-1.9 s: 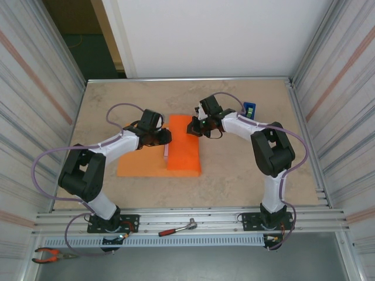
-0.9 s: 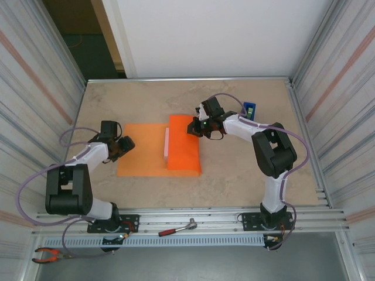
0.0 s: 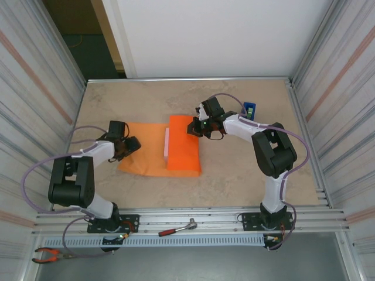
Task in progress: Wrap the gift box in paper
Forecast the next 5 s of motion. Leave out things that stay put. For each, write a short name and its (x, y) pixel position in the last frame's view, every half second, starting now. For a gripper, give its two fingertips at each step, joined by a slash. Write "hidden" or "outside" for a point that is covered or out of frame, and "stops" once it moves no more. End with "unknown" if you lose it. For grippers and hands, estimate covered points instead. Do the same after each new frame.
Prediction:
orange wrapping paper: (163, 147) (163, 146) (162, 146) (162, 146) (163, 146) (169, 145) (177, 143) (179, 143) (179, 143) (180, 145) (186, 149)
robot's left gripper: (126, 153)/(138, 146) (139, 138)/(151, 133) (138, 129)/(148, 124) (128, 143)/(134, 138) (129, 148)/(132, 146) (143, 139)/(143, 139) (171, 136)/(171, 136) (172, 136)/(172, 135) (163, 144)/(164, 144) (176, 140)/(177, 140) (191, 148)/(191, 148)

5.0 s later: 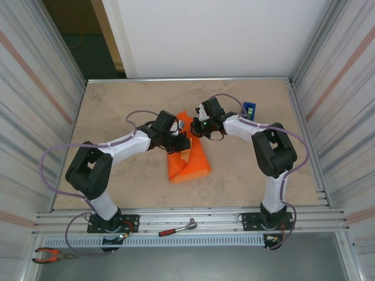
robot's left gripper: (191, 148)/(191, 148) (190, 149)/(191, 149) (191, 149)/(191, 148) (191, 149)/(191, 148) (185, 143)/(193, 139) (164, 140)/(172, 135) (167, 153)/(178, 153) (192, 167)/(201, 169) (171, 140)/(182, 141) (165, 145)/(175, 141) (163, 139)/(175, 136)
robot's right gripper: (187, 133)/(187, 133) (187, 132)/(188, 132) (193, 116)/(207, 124) (189, 131)/(202, 136) (191, 132)/(197, 135) (189, 132)/(196, 135) (189, 132)/(195, 135) (190, 132)/(195, 135) (190, 132)/(195, 135) stops

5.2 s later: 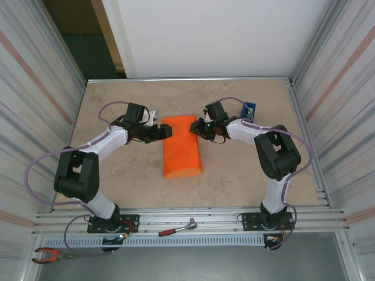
robot's left gripper: (161, 137)/(173, 134) (162, 140)/(175, 139) (165, 142)/(178, 140) stops
robot's right gripper: (191, 131)/(195, 133) (191, 131)/(196, 133) (191, 131)/(196, 133) (191, 131)/(196, 133) (206, 116)/(215, 124) (249, 111)/(255, 120) (260, 115)/(263, 122) (256, 119)/(259, 124) (252, 118)/(254, 123) (249, 119)/(251, 123) (249, 120)/(250, 123)

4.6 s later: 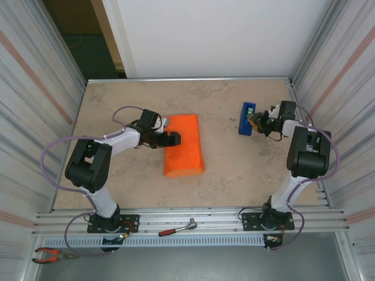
strip of clear tape: (248, 121) (248, 120) (248, 118) (248, 117) (247, 122) (247, 128) (246, 131) (244, 131) (231, 129) (205, 120) (200, 126)
robot's right gripper: (249, 119)/(251, 123) (249, 120)/(250, 122) (249, 120)/(249, 120) (248, 114)/(248, 115) (247, 121)/(248, 121) (247, 129)/(247, 130) (247, 132)/(247, 133) (243, 132)/(243, 132) (232, 125)/(232, 125) (202, 123)/(202, 123) (198, 130)/(198, 130)

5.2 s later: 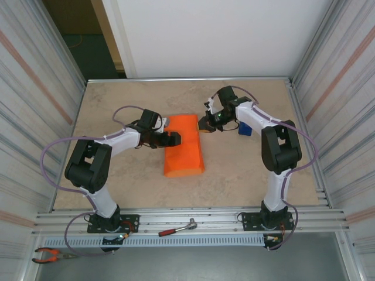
robot's left gripper: (166, 144)/(179, 142) (166, 144)/(179, 142) (166, 144)/(179, 142) (166, 144)/(179, 142) (166, 144)/(179, 142) (166, 144)/(179, 142) (166, 144)/(179, 142) (166, 144)/(179, 142) (166, 144)/(179, 142) (161, 142)/(175, 140) (149, 131)/(162, 127)
robot's right gripper: (197, 130)/(197, 130) (198, 135)/(198, 135) (197, 134)/(201, 136) (199, 131)/(205, 133) (204, 130)/(204, 130) (201, 135)/(201, 135) (202, 142)/(203, 142) (202, 127)/(202, 127) (192, 130)/(192, 131) (192, 125)/(197, 128) (197, 120)/(207, 126)

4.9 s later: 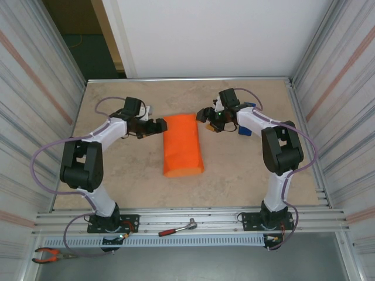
robot's left gripper: (151, 133)/(166, 129) (153, 129)/(165, 124) (162, 125)/(172, 120) (167, 125)/(173, 121) (161, 120)/(171, 115) (161, 123)/(170, 117) (168, 126)/(171, 124) (171, 123)/(172, 122) (155, 116)/(165, 110) (150, 148)/(155, 146) (157, 160)/(159, 159)
robot's right gripper: (196, 120)/(206, 126) (193, 124)/(205, 130) (188, 117)/(198, 123) (193, 120)/(195, 121) (192, 116)/(202, 123) (188, 116)/(199, 123) (190, 123)/(192, 125) (190, 122)/(193, 124) (198, 108)/(214, 116) (208, 151)/(221, 154) (206, 160)/(210, 161)

